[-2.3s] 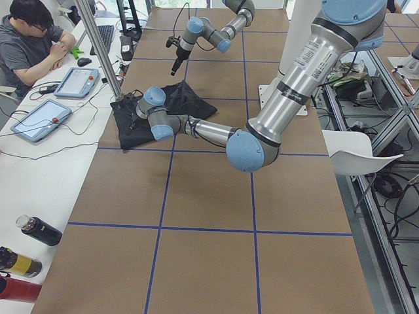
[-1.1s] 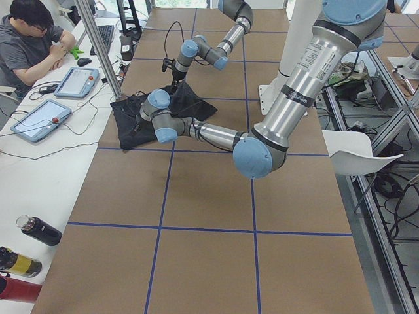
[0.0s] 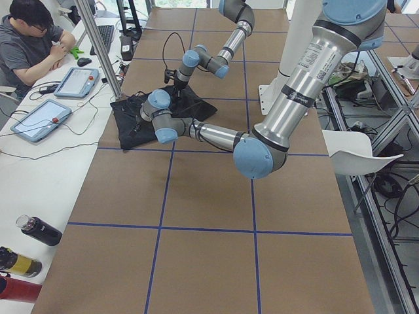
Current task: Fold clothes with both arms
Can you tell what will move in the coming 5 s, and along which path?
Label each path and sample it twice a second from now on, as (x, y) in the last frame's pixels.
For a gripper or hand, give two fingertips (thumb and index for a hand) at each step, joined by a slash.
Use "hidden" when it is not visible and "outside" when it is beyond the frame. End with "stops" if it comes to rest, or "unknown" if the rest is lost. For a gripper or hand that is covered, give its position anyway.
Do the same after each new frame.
black garment: (160, 113) (160, 113) (160, 113) (161, 111) (164, 108) (165, 106) (165, 106) (165, 106) (165, 106) (165, 106) (170, 106)
hand on the left: (62, 44)/(66, 48) (62, 44)/(66, 48) (62, 44)/(66, 48) (62, 44)/(66, 48) (62, 44)/(66, 48) (62, 44)/(67, 48) (63, 44)/(67, 48) (62, 42)/(67, 46) (51, 32)/(50, 33) (39, 20)/(30, 18) (37, 21)/(33, 22)
robot's right gripper: (173, 102)/(173, 97) (173, 101)/(173, 99) (172, 93)/(172, 93) (176, 79)/(176, 79) (187, 73)/(187, 73) (191, 75)/(191, 74) (187, 80)/(190, 73) (185, 81)/(190, 76) (181, 83)/(187, 79) (184, 84)/(185, 83) (193, 85)/(194, 84)

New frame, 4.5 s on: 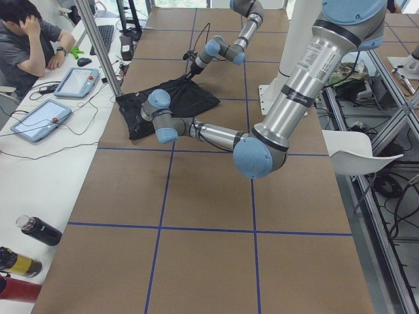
black garment: (165, 106) (171, 106) (177, 105) (182, 105) stops
hand on the left: (37, 19)/(28, 16) (37, 22)/(33, 22) (36, 24)/(38, 28) (36, 27)/(43, 34) (38, 28)/(46, 35) stops
robot's left gripper: (132, 135)/(142, 122) (132, 135)/(142, 122) (132, 135)/(142, 123) (132, 134)/(142, 122) (139, 127)/(148, 114) (179, 111)/(185, 97) (207, 118)/(210, 103) (224, 123)/(223, 109) (231, 125)/(230, 113) (231, 123)/(230, 113) (227, 116)/(227, 116)
robot's right gripper: (184, 83)/(185, 83) (195, 85)/(195, 85) (211, 90)/(211, 90) (213, 88)/(214, 87) (208, 67)/(211, 61) (208, 62)/(209, 55) stops

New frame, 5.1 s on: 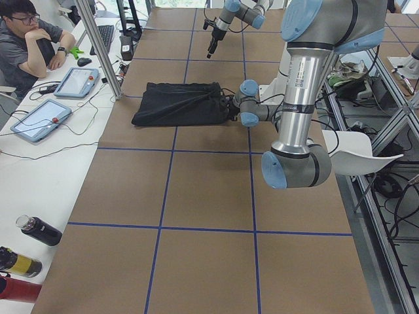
black garment: (182, 105) (182, 105) (181, 105) (181, 105) (181, 105) (181, 105) (181, 105) (182, 103) (183, 101) (195, 97) (204, 93)
hand on the left: (38, 29)/(47, 36) (38, 29)/(47, 36) (38, 29)/(47, 36) (38, 29)/(47, 35) (35, 29)/(44, 34) (31, 30)/(38, 32) (26, 32)/(32, 31) stops
robot's left gripper: (226, 115)/(226, 115) (225, 113)/(225, 112) (225, 112)/(225, 112) (225, 112)/(225, 112) (225, 112)/(225, 112) (225, 112)/(225, 112) (225, 112)/(225, 112) (225, 112)/(225, 111) (227, 103)/(227, 102) (234, 82)/(234, 82) (225, 74)/(225, 73)
robot's right gripper: (207, 61)/(208, 55) (205, 73)/(209, 68) (207, 84)/(214, 81) (209, 92)/(218, 88) (212, 97)/(221, 93) (212, 99)/(221, 95) (212, 99)/(216, 97) (211, 95)/(212, 94) (210, 86)/(211, 85) (227, 73)/(228, 73) (224, 65)/(225, 64)

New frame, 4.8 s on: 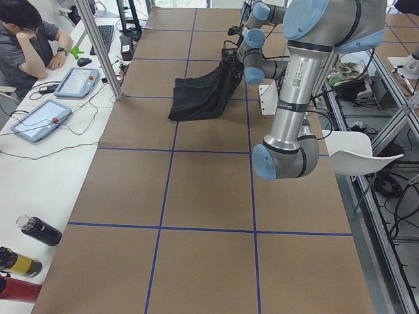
black garment: (206, 93) (199, 95) (191, 96) (186, 99) (183, 99) (182, 99) stops
hand on the left: (22, 33)/(27, 29) (29, 29)/(35, 30) (35, 26)/(43, 30) (37, 23)/(45, 26) (36, 21)/(39, 22) (32, 19)/(28, 18) (29, 17)/(18, 14) (29, 17)/(16, 12) (30, 18)/(18, 12) stops
robot's left gripper: (231, 74)/(231, 74) (210, 77)/(210, 76) (189, 86)/(189, 86) (171, 101)/(171, 100) (167, 103)/(169, 96) (168, 101)/(172, 89) (170, 104)/(176, 92) (173, 110)/(181, 99) (174, 139)/(180, 125) (160, 179)/(171, 161) (171, 204)/(179, 182)
robot's right gripper: (230, 67)/(231, 67) (211, 64)/(212, 63) (189, 72)/(190, 72) (173, 80)/(174, 79) (166, 76)/(171, 72) (163, 72)/(170, 66) (168, 62)/(173, 54) (183, 31)/(183, 22) (196, 11)/(195, 4) (210, 4)/outside (212, 4)/outside

